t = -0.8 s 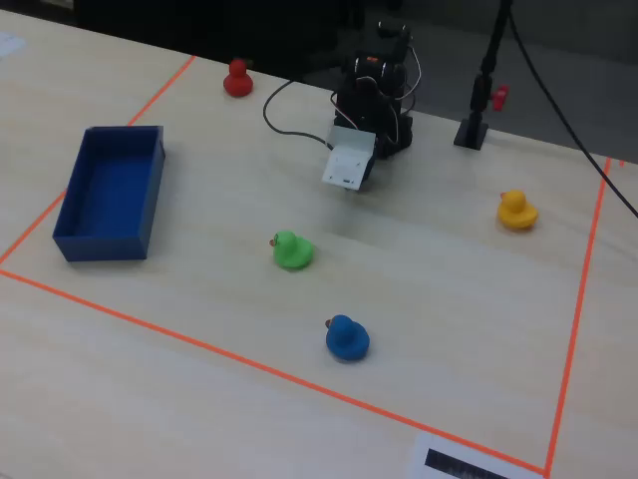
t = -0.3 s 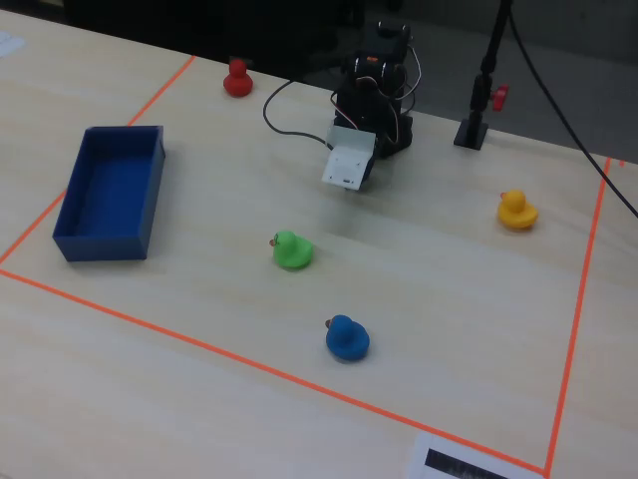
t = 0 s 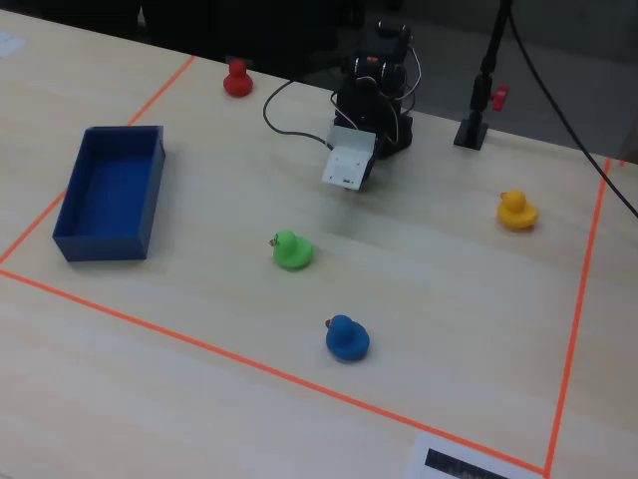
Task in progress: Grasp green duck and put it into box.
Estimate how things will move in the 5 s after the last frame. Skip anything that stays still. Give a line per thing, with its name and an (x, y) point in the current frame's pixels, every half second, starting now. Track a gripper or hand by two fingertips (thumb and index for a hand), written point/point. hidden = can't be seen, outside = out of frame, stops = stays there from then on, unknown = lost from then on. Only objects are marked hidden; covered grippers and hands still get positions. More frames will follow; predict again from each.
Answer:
green rubber duck: (292, 250) (292, 250) (292, 250) (292, 250) (292, 250) (292, 250) (292, 250) (292, 250) (285, 249) (243, 233) (161, 197)
gripper: (350, 189)/(350, 189) (350, 189)/(350, 189) (350, 189)/(350, 189) (349, 190)/(352, 190) (341, 197)/(345, 197) (296, 219)/(320, 228) (268, 233)/(310, 252) (272, 246)/(314, 266) (264, 252)/(300, 270) (257, 250)/(272, 258) (211, 222)/(221, 229)

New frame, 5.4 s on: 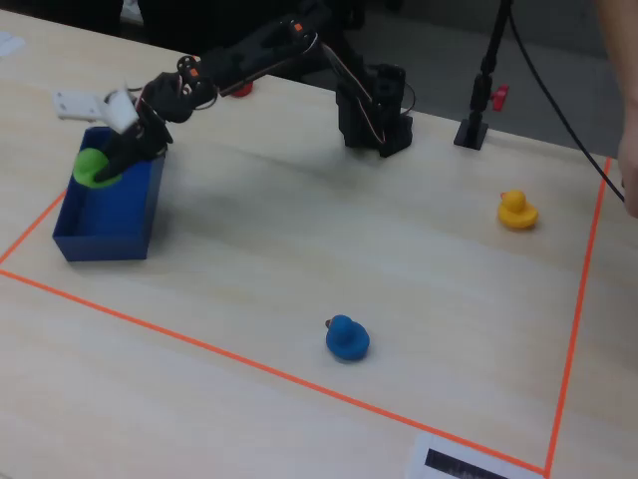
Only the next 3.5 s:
green rubber duck: (96, 169) (98, 166) (100, 163) (105, 180) stops
human hand: (625, 190)/(634, 216) (614, 200)/(619, 225) (602, 210)/(603, 234) (610, 208)/(613, 233) outside outside outside outside
gripper: (93, 174)/(95, 179) (82, 151)/(83, 155) (98, 165)/(99, 170) (98, 166)/(103, 185) (124, 165)/(132, 179) (300, 188)/(300, 188) (341, 193)/(341, 193) (348, 190)/(348, 190)

